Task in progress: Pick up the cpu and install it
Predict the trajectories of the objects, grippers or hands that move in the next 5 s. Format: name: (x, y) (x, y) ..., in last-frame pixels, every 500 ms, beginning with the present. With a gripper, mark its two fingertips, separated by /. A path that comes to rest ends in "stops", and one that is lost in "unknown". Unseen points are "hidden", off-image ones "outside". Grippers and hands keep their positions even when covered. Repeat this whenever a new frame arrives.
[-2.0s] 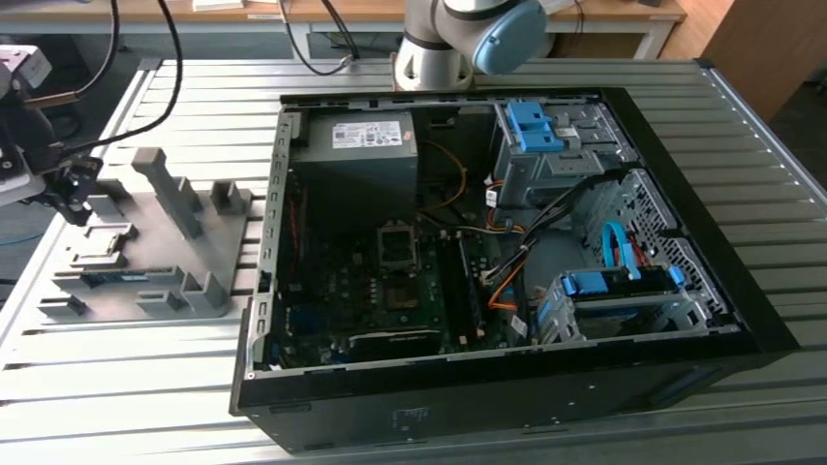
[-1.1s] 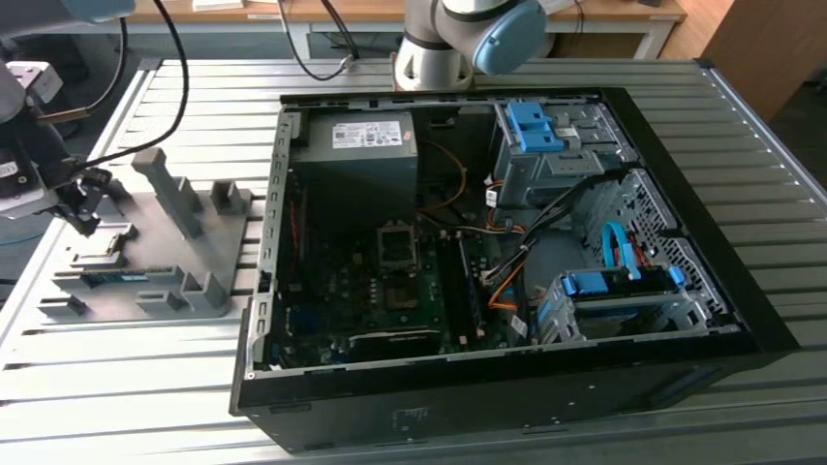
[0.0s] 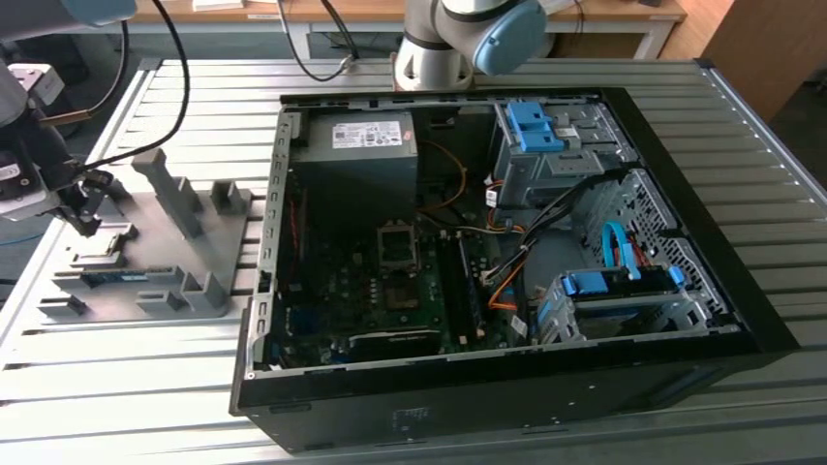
gripper: (99, 236)/(99, 236) (99, 236)/(98, 236) (107, 236)/(91, 237) (114, 235)/(82, 236) (118, 234)/(77, 236) (118, 234)/(77, 236) (118, 234)/(77, 236) (119, 234)/(76, 235) (120, 235)/(74, 236) (122, 240)/(75, 241) (126, 241)/(80, 243)

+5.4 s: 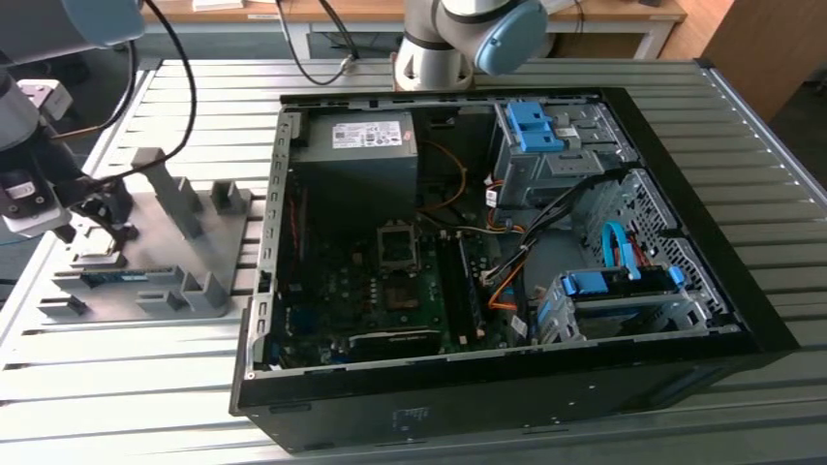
gripper: (128, 243)/(83, 245) (132, 246)/(86, 248) (133, 248)/(88, 250) (135, 250)/(90, 252) (135, 251)/(91, 253) (135, 251)/(91, 253) (136, 251)/(91, 253) (132, 252)/(96, 254) stops

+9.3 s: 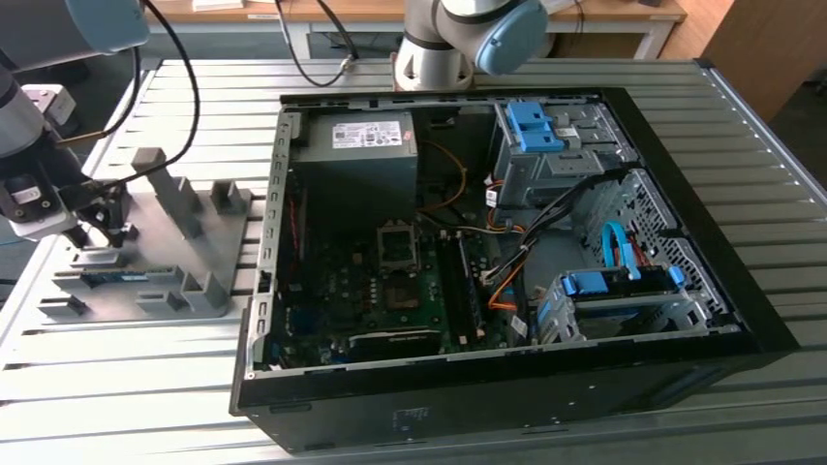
silver square CPU: (97, 238) (94, 235) (92, 232) (90, 229) (89, 228) (88, 228) (87, 227) (87, 226) (87, 225) stops
gripper: (125, 247)/(95, 249) (122, 244)/(91, 246) (119, 241)/(88, 242) (117, 239)/(86, 241) (116, 238)/(85, 239) (115, 237)/(84, 238) (115, 236)/(83, 238) (114, 236)/(82, 237) stops

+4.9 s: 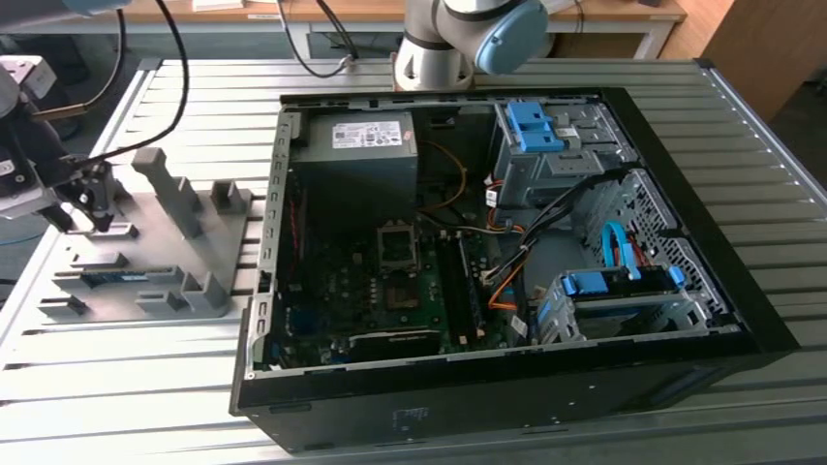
silver square CPU: (83, 222) (77, 216) (71, 209) (65, 203) (59, 197) (53, 192) (48, 186) (43, 180) (38, 175) (32, 169) (28, 164)
gripper: (111, 232)/(79, 234) (107, 228)/(74, 229) (100, 221)/(67, 222) (95, 215)/(61, 216) (90, 210)/(55, 211) (84, 204)/(49, 205) (79, 199)/(43, 200) (74, 193)/(38, 195) (70, 189)/(33, 190) (65, 184)/(28, 185) (61, 179)/(23, 181)

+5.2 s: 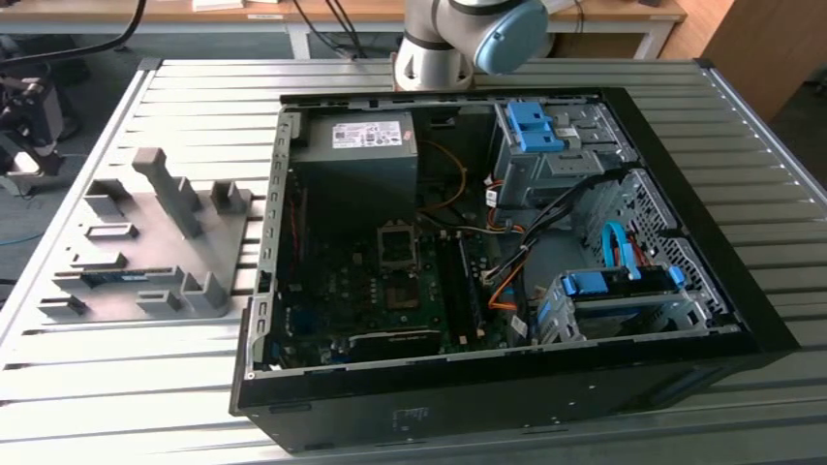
silver square CPU: (26, 163) (21, 158) (17, 154) (13, 150) (10, 146) (6, 143) (3, 139) (2, 136) (0, 133) (0, 129) hidden
gripper: (59, 177)/(21, 179) (55, 173)/(16, 174) (51, 169)/(12, 170) (48, 165)/(8, 166) (44, 161)/(4, 162) (42, 158)/(1, 159) (39, 155)/outside (36, 152)/outside (32, 149)/outside (28, 144)/outside (22, 138)/outside

